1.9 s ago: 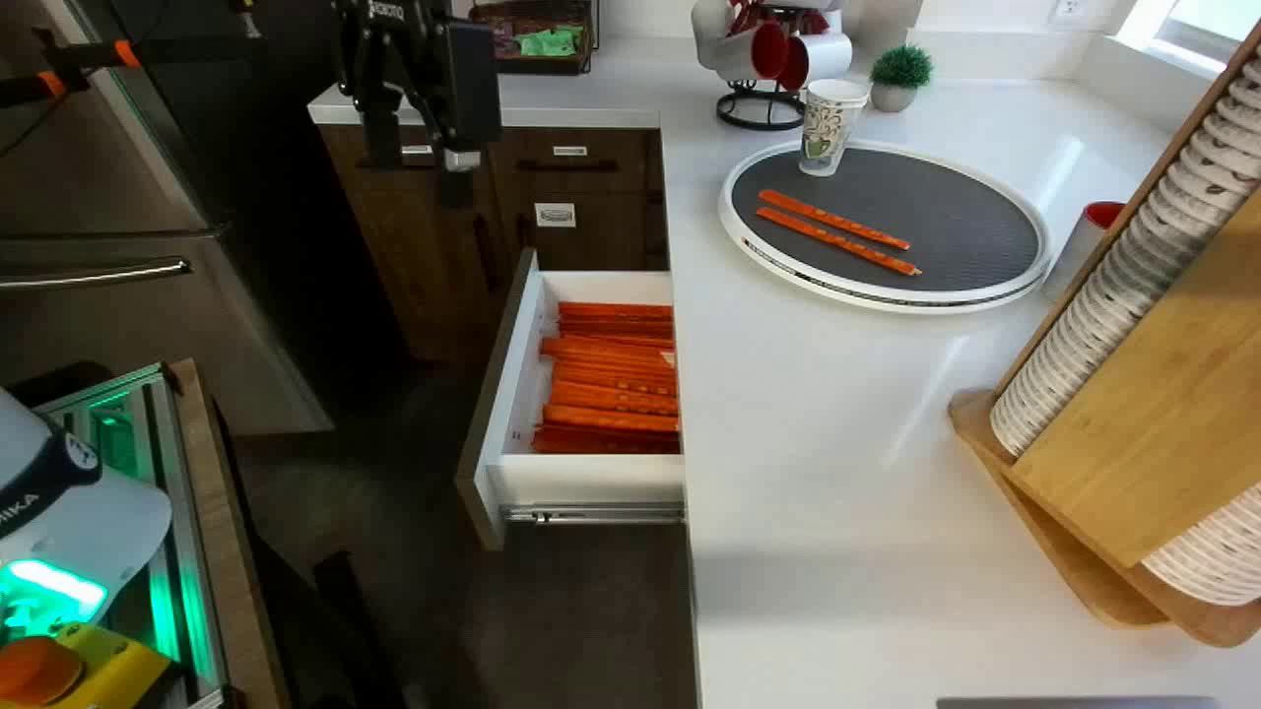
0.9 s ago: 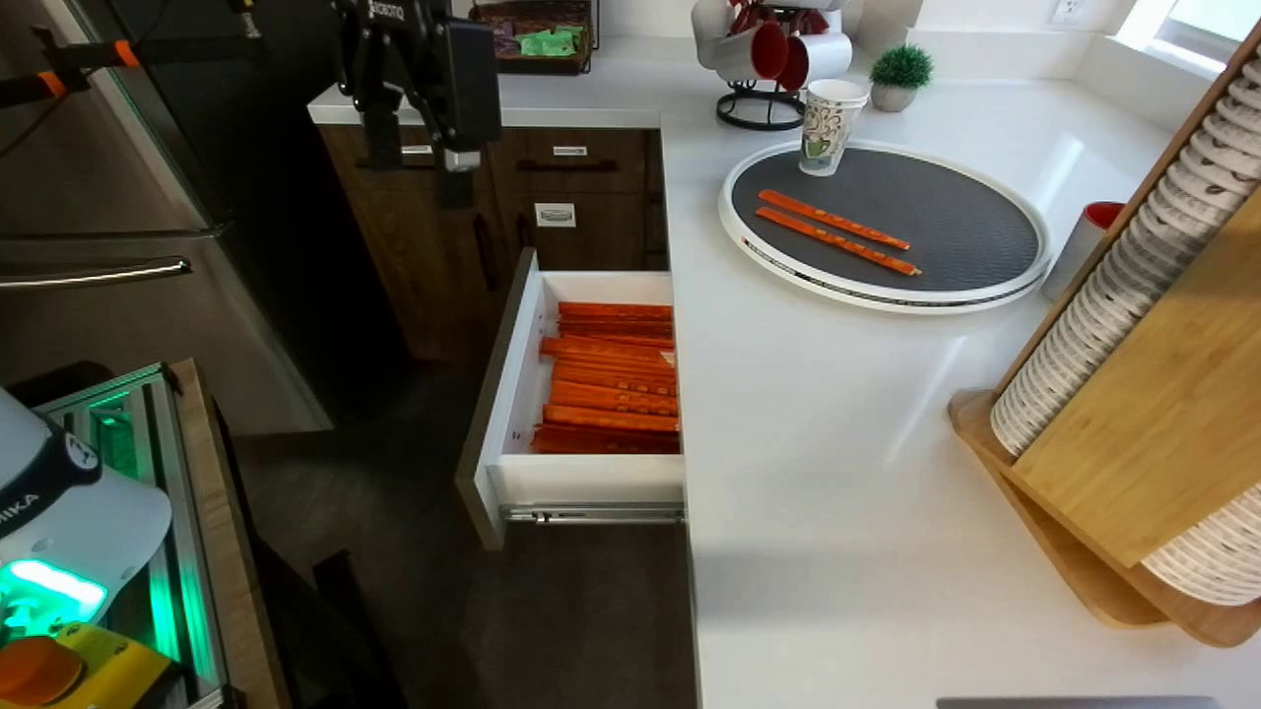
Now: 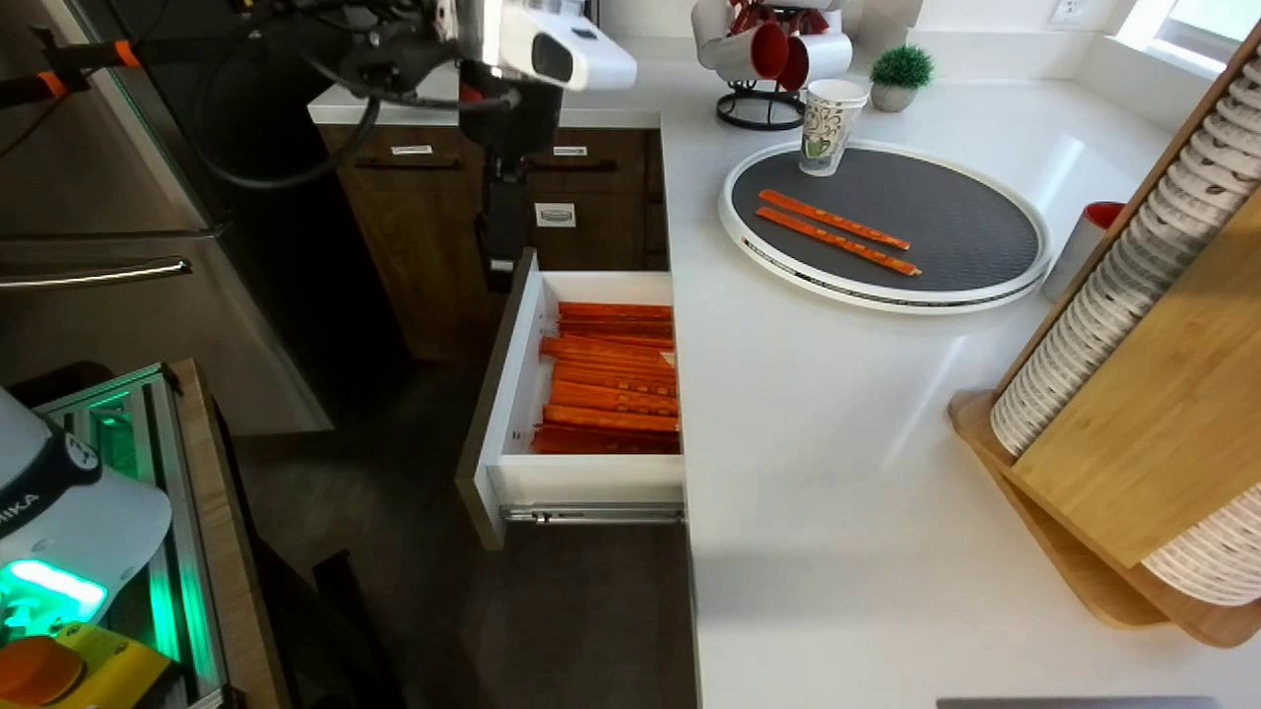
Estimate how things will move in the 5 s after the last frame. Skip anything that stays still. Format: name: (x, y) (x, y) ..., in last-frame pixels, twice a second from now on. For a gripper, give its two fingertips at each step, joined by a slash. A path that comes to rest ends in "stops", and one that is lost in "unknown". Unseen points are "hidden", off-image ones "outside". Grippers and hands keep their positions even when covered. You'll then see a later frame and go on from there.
bundle of orange-wrapped chopsticks: (625, 396) (625, 396) (625, 396) (625, 396) (625, 396) (625, 396) (625, 396) (626, 399) (628, 402) (625, 389) (613, 362)
orange chopstick packet: (623, 420) (623, 420) (623, 420) (623, 420) (623, 420) (623, 420) (623, 420) (626, 420) (628, 418) (623, 405) (611, 378)
orange chopstick packet: (627, 402) (627, 402) (627, 402) (627, 402) (627, 402) (627, 402) (627, 402) (628, 405) (630, 411) (627, 401) (614, 374)
gripper: (502, 293)/(499, 249) (505, 339)/(512, 289) (555, 347)/(560, 293) (581, 387)/(581, 333) (592, 391)/(591, 338) (601, 410)/(599, 358) (599, 427)/(595, 375) (602, 421)/(600, 388) (604, 409)/(603, 397) (600, 394)/(600, 394) (586, 368)/(586, 368)

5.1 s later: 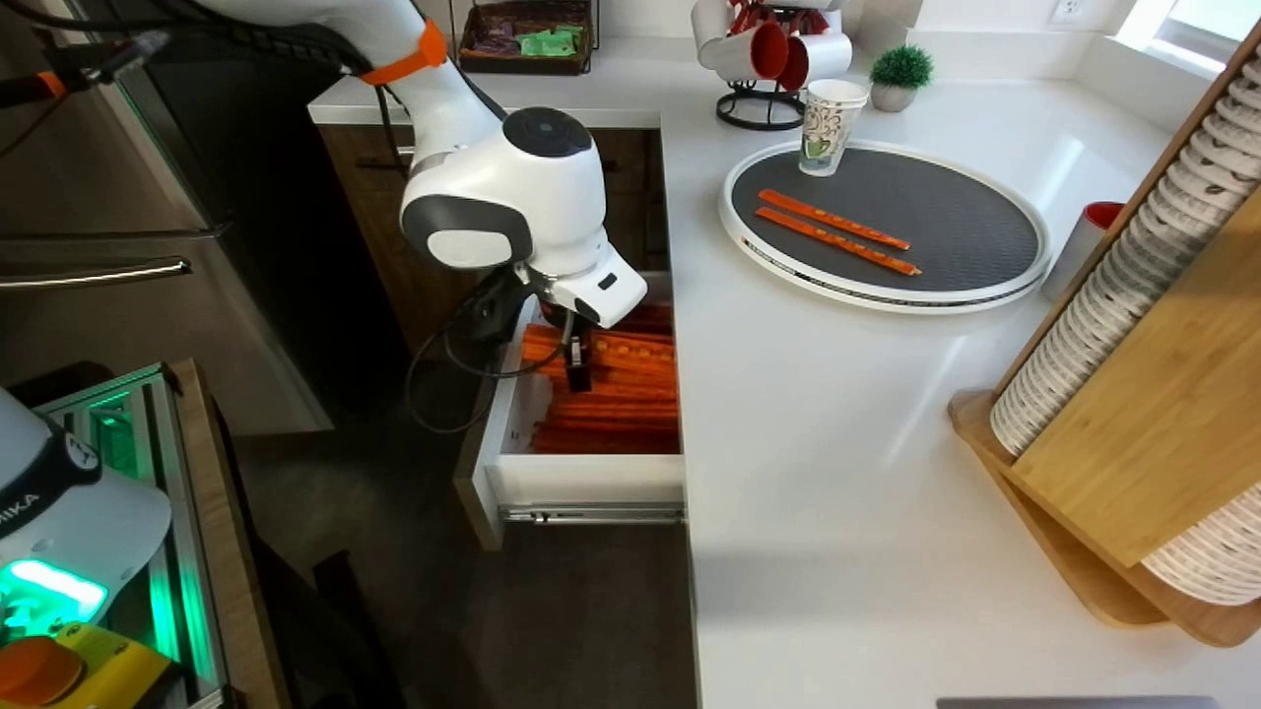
bundle of orange-wrapped chopsticks: (611, 358) (596, 346) (581, 333) (544, 304) (522, 260) (505, 237) (516, 247) (528, 254) (541, 257) (572, 217) (634, 135)
orange chopstick packet: (609, 374) (593, 361) (577, 348) (538, 320) (514, 279) (499, 260) (505, 283) (507, 302) (505, 316) stops
orange chopstick packet: (613, 370) (597, 357) (581, 344) (542, 316) (520, 275) (503, 253) (516, 264) (529, 272) (544, 276) (581, 238) (617, 267)
gripper: (582, 365)/(582, 365) (552, 353)/(552, 353) (544, 335)/(544, 335) (504, 300)/(504, 300) (483, 254)/(483, 254) (466, 239)/(466, 239) (473, 252)/(473, 252) (489, 268)/(489, 268) (507, 276)/(507, 276) (535, 243)/(535, 243) (610, 172)/(610, 172)

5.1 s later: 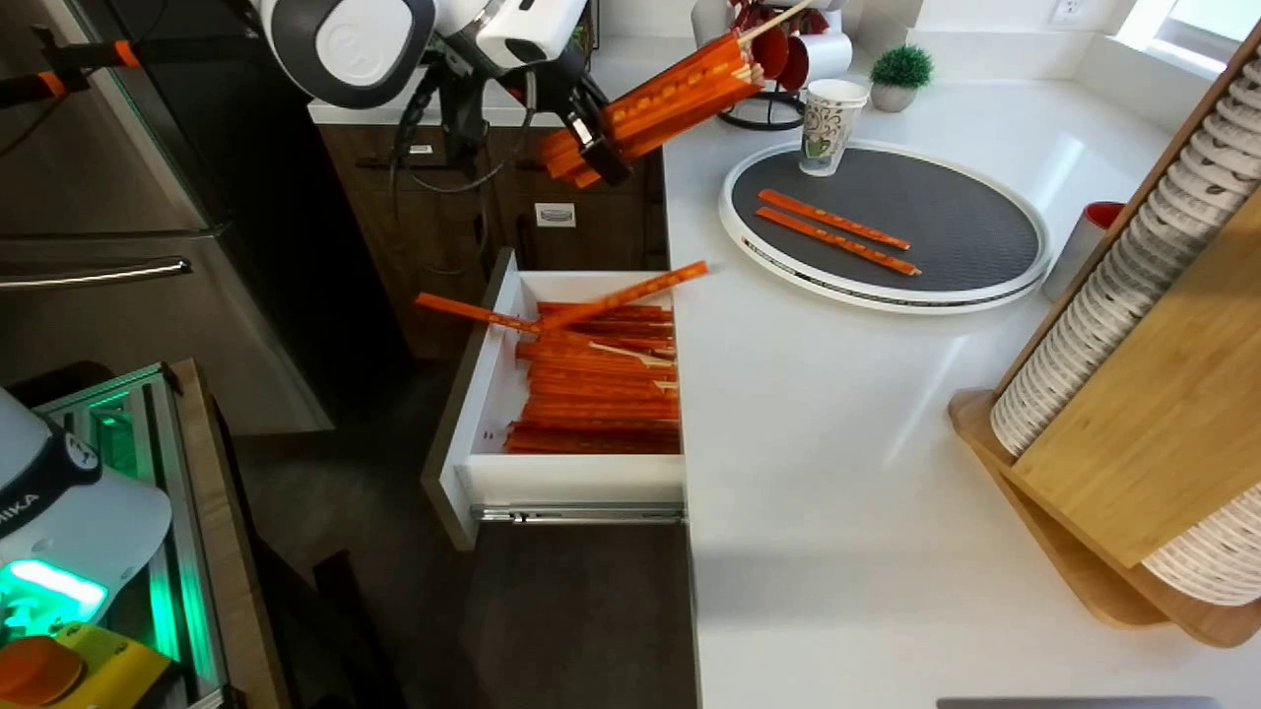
bundle of orange-wrapped chopsticks: (654, 110) (708, 98) (723, 89) (772, 62) (824, 62) (859, 89) (873, 134) (876, 154) (881, 131) (887, 100) (880, 120)
gripper: (628, 160)/(628, 160) (681, 145)/(681, 145) (696, 137)/(696, 137) (754, 109)/(754, 109) (822, 108)/(822, 108) (858, 133)/(858, 133) (867, 183)/(867, 183) (861, 207)/(861, 207) (863, 201)/(863, 201) (874, 146)/(874, 146) (862, 174)/(862, 174)

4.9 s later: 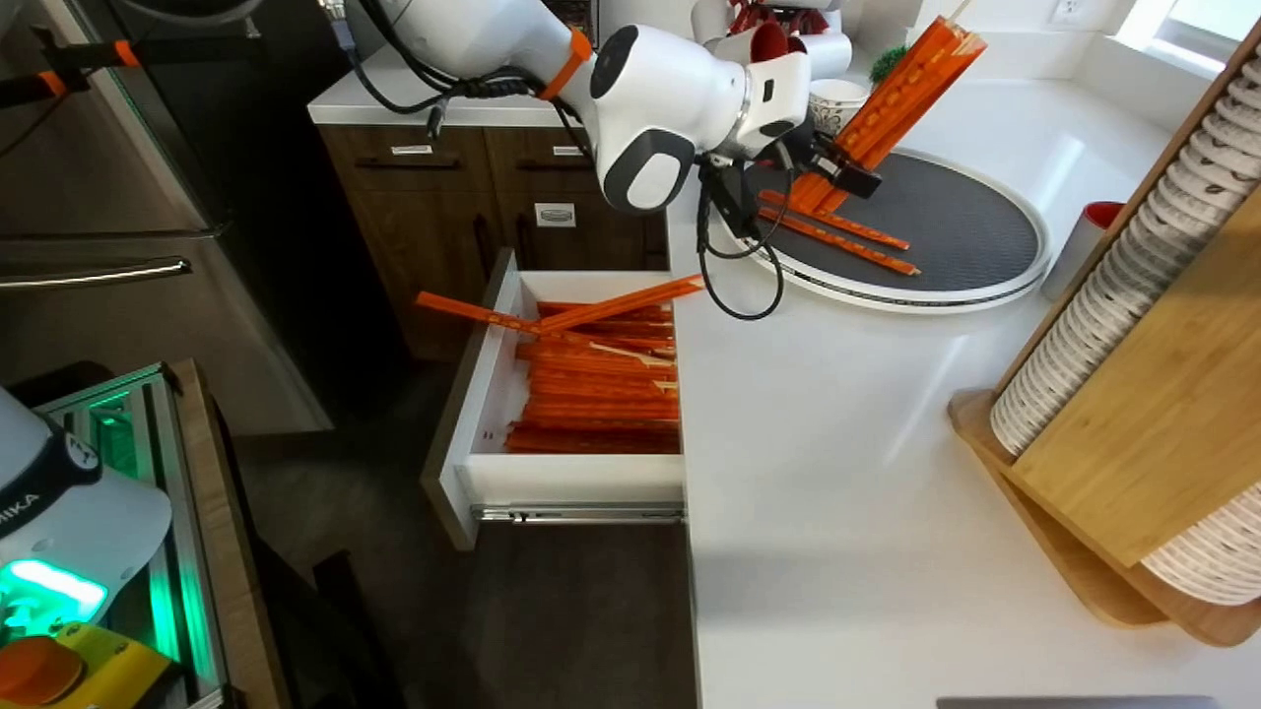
bundle of orange-wrapped chopsticks: (887, 118) (842, 129) (845, 140) (873, 166) (914, 179) (932, 118) (845, 95) (826, 114) (832, 140) (856, 167) (902, 183)
patterned paper cup: (829, 126) (829, 126) (829, 126) (821, 129) (802, 136) (796, 140) (796, 140) (796, 140) (796, 140) (792, 145) (787, 159)
orange chopstick packet: (833, 221) (833, 221) (833, 221) (840, 223) (853, 230) (859, 232) (859, 232) (859, 232) (859, 232) (868, 237) (888, 241)
orange chopstick packet: (837, 240) (837, 240) (837, 240) (851, 245) (879, 252) (889, 254) (889, 254) (889, 254) (889, 254) (904, 256) (932, 256)
gripper: (868, 169)/(868, 169) (820, 171)/(820, 171) (824, 184)/(824, 184) (847, 213)/(847, 213) (893, 230)/(893, 230) (913, 175)/(913, 175) (827, 138)/(827, 138) (810, 159)/(810, 159) (813, 186)/(813, 186) (838, 213)/(838, 213) (881, 243)/(881, 243)

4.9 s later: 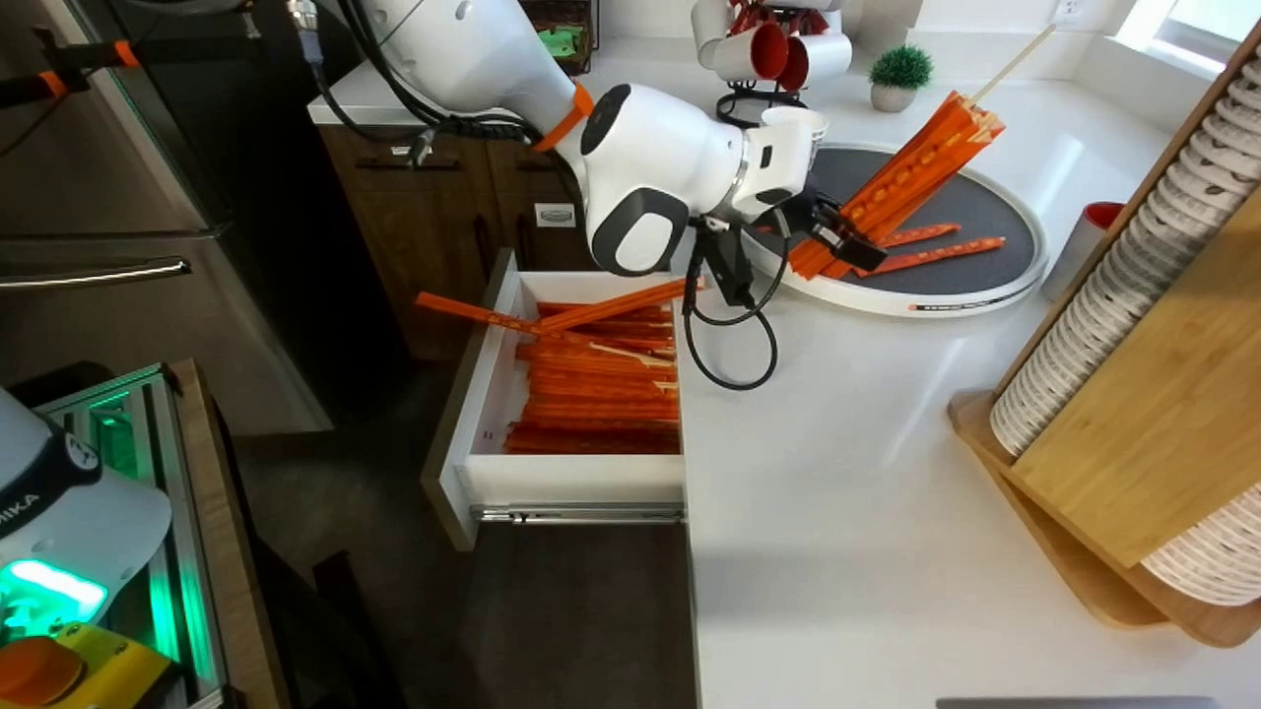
bundle of orange-wrapped chopsticks: (896, 187) (935, 159) (902, 51) (858, 4) (838, 14) (843, 35) (846, 56) (841, 71) (829, 91) (818, 116) (818, 116)
gripper: (874, 240)/(874, 240) (917, 220)/(917, 220) (913, 73)/(913, 73) (871, 11)/(871, 11) (851, 41)/(851, 41) (852, 75)/(852, 75) (846, 96)/(846, 96) (839, 112)/(839, 112) (847, 123)/(824, 106) (849, 119)/(806, 91) (866, 69)/(820, 44)

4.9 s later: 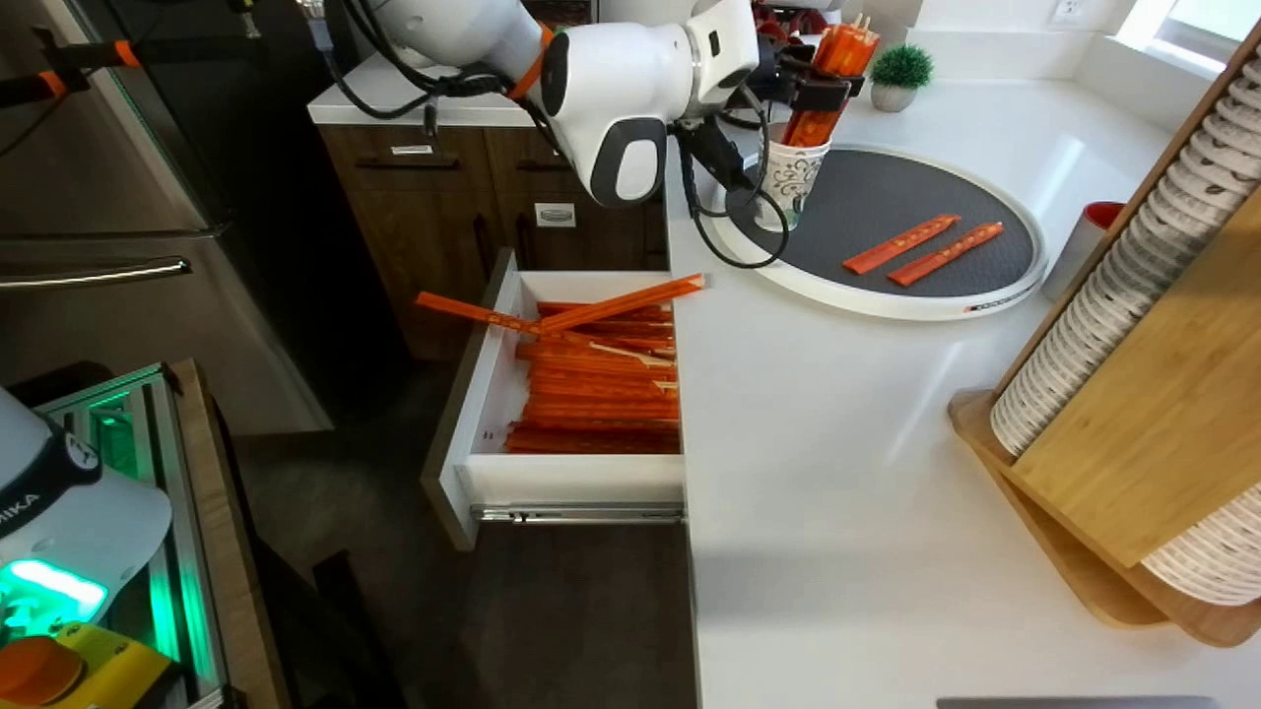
gripper: (858, 82)/(813, 55) (880, 66)/(833, 41) (837, 65)/(795, 41) (771, 154)/(735, 121) (685, 283)/(659, 235) (635, 263)/(618, 216) (615, 247)/(604, 205) (606, 270)/(595, 222) (613, 299)/(602, 250) (626, 315)/(615, 270) (634, 313)/(627, 292)

